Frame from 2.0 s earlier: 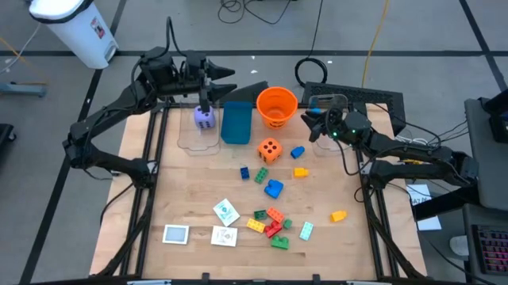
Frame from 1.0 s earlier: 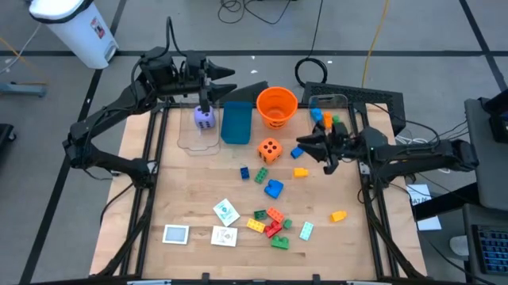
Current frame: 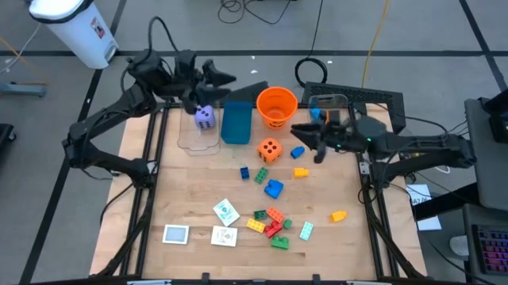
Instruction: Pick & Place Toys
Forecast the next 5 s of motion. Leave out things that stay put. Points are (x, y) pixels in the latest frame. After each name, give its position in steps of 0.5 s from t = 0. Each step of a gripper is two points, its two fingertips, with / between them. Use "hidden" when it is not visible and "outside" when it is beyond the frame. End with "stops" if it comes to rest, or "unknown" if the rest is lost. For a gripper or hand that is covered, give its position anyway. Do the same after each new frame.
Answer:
robot's left gripper: (237, 81)/(231, 92) (229, 125)/(231, 137) (220, 170)/(222, 181) (227, 179)/(230, 189) (232, 189)/(234, 203) (214, 191)/(215, 207) (219, 196)/(217, 213) (227, 194)/(222, 209) (226, 193)/(222, 207) (232, 194)/(227, 208) (233, 190)/(230, 204)
robot's right gripper: (290, 132)/(290, 128) (278, 154)/(279, 149) (278, 159)/(278, 154) (280, 170)/(279, 159) (282, 173)/(281, 158) (282, 172)/(280, 157) (283, 173)/(282, 158) (302, 175)/(302, 163) (304, 181)/(306, 170) stops

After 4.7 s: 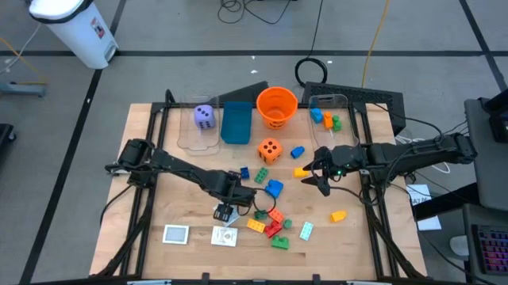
white and blue playing card: (227, 214) (227, 214) (226, 214) (227, 214) (231, 210) (238, 194) stops
robot's left gripper: (233, 192)/(229, 206) (234, 188)/(230, 202) (234, 195)/(228, 209) (232, 196)/(226, 209) (230, 190)/(229, 204) (233, 177)/(234, 190) (237, 176)/(234, 188) (244, 176)/(242, 188) (247, 174)/(239, 194) (246, 179)/(238, 199) (243, 187)/(231, 204)

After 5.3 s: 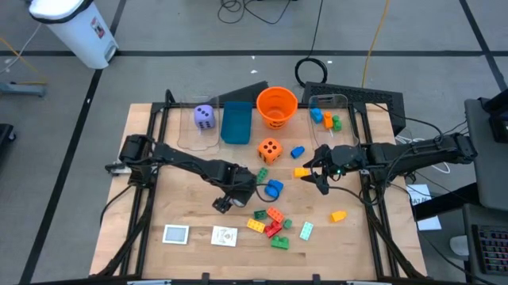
white and blue playing card: (238, 195) (238, 195) (238, 195) (238, 195) (238, 194) (241, 176) (244, 159) (254, 154) (264, 156) stops
robot's left gripper: (243, 188)/(231, 204) (244, 188)/(233, 205) (245, 186)/(235, 203) (244, 187)/(235, 204) (243, 188)/(237, 204) (245, 173)/(244, 190) (241, 143)/(245, 161) (256, 141)/(259, 160) (269, 145)/(270, 164) stops
robot's right gripper: (301, 178)/(303, 168) (301, 178)/(303, 168) (300, 177)/(303, 166) (301, 177)/(303, 166) (300, 177)/(303, 166) (300, 177)/(302, 166) (289, 161)/(291, 158) (275, 151)/(278, 152) (271, 153)/(274, 154) stops

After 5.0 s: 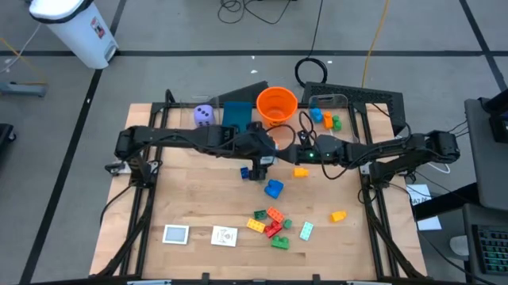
white and blue playing card: (266, 156) (265, 157) (270, 146) (280, 134) (288, 132) (289, 132) (288, 138) (282, 155) (280, 164) (280, 166) (279, 160)
robot's left gripper: (271, 141)/(272, 163) (264, 120)/(269, 141) (265, 117)/(272, 134) (269, 121)/(276, 133) (279, 124)/(284, 135) (281, 128)/(284, 134) (281, 131)/(282, 137) (284, 149)/(284, 158) (288, 148)/(289, 155) (284, 148)/(285, 154) (281, 152)/(282, 157)
robot's right gripper: (272, 154)/(273, 154) (271, 156)/(271, 156) (278, 145)/(277, 144) (290, 136)/(289, 134) (296, 134)/(294, 131) (297, 134)/(295, 132) (294, 141)/(293, 139) (289, 156)/(287, 154) (289, 165)/(288, 163) (288, 164)/(287, 162) (287, 158)/(286, 156)

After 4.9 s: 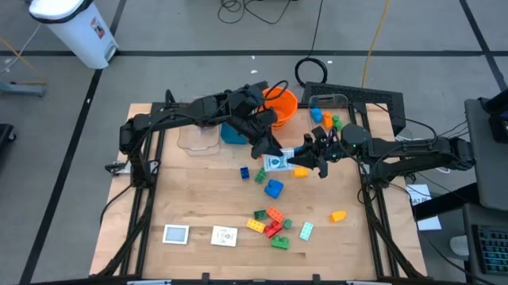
white and blue playing card: (279, 160) (279, 160) (279, 160) (273, 151) (255, 129) (242, 108) (239, 102) (240, 105) stops
robot's left gripper: (281, 151)/(282, 156) (279, 153)/(280, 159) (279, 154)/(280, 156) (277, 150)/(278, 152) (253, 125)/(253, 128) (240, 97)/(240, 101) (241, 99)/(241, 103) (240, 96)/(240, 100) (241, 104)/(242, 107) stops
robot's right gripper: (287, 159)/(286, 156) (287, 157)/(286, 155) (287, 158)/(286, 156) (289, 163)/(287, 159) (291, 154)/(288, 148) (289, 134)/(289, 130) (291, 125)/(293, 122) (293, 121)/(295, 117) (295, 118)/(297, 115) stops

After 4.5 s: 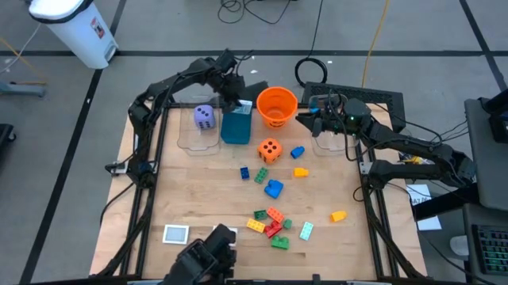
robot's left gripper: (241, 104)/(241, 107) (240, 100)/(240, 104) (240, 100)/(240, 103) (240, 102)/(240, 106) (241, 107)/(241, 110) (241, 109)/(241, 113) (241, 112)/(241, 115) (241, 112)/(241, 115) (240, 109)/(240, 117) (240, 105)/(241, 114) (242, 99)/(244, 108)

